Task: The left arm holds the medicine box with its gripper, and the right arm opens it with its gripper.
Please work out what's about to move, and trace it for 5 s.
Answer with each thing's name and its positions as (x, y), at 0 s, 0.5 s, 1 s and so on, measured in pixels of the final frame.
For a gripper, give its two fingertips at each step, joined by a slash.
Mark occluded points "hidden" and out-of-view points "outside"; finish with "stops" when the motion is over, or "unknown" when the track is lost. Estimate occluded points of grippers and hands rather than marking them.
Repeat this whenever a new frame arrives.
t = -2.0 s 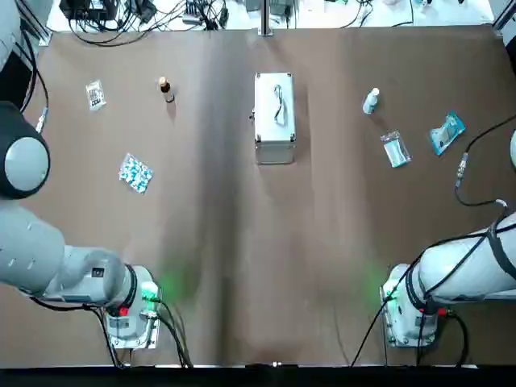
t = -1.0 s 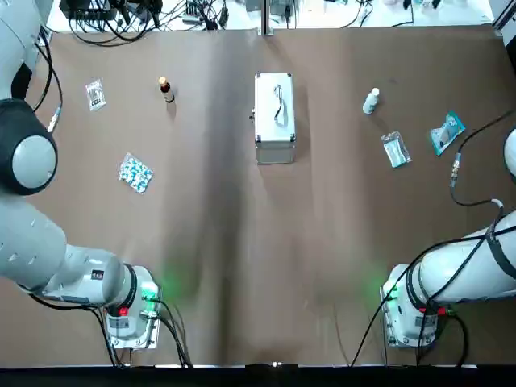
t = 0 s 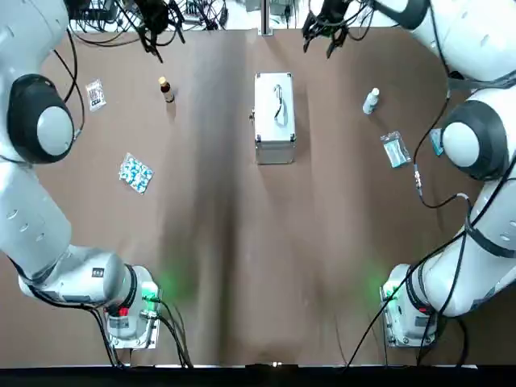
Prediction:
left gripper: (162, 63)/(184, 44) (186, 77)/(204, 56) (216, 85)/(222, 64) (239, 107)/(241, 86) (250, 119)/(251, 100) (251, 121)/(252, 105) (252, 123)/(253, 110) stops
right gripper: (305, 52)/(328, 58) (275, 83)/(298, 86) (268, 100)/(288, 101) (267, 102)/(286, 103) (267, 102)/(285, 103) (267, 102)/(285, 104) (268, 102)/(285, 104) (270, 102)/(284, 104) (273, 102)/(282, 104) (276, 102)/(280, 103) (277, 102)/(281, 102)

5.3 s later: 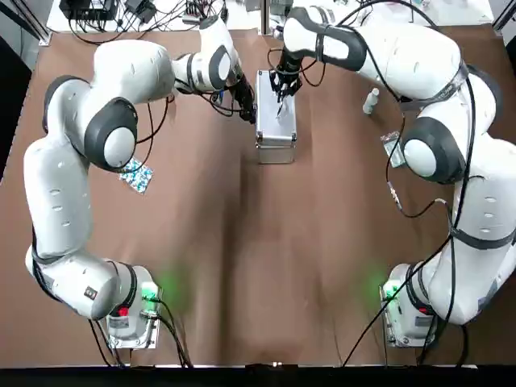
silver metal medicine box: (276, 117) (277, 115) (279, 113) (281, 112) (282, 112) stops
left gripper: (253, 123)/(254, 113) (253, 123)/(254, 113) (253, 123)/(254, 113) (253, 123)/(254, 113) (253, 123)/(254, 113) (252, 125)/(254, 111) (246, 125)/(249, 105) (226, 115)/(234, 95) (207, 104)/(220, 85) (169, 80)/(191, 67) outside
right gripper: (278, 102)/(281, 102) (288, 97)/(291, 98) (297, 93)/(301, 94) (305, 90)/(309, 90) (307, 88)/(312, 90) (308, 85)/(315, 87) (312, 81)/(320, 83) (324, 69)/(333, 73) (335, 57)/(346, 63) (370, 27)/(391, 31) (399, 14)/(427, 16)

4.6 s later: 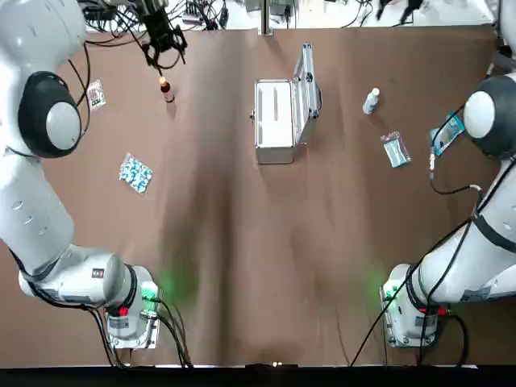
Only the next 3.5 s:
right gripper: (377, 20)/(401, 24) (405, 12)/(433, 15) (432, 4)/(465, 5) (436, 5)/(469, 6) (440, 6)/(473, 6) (445, 5)/(479, 7) (450, 5)/(484, 7) (453, 5)/(487, 7)

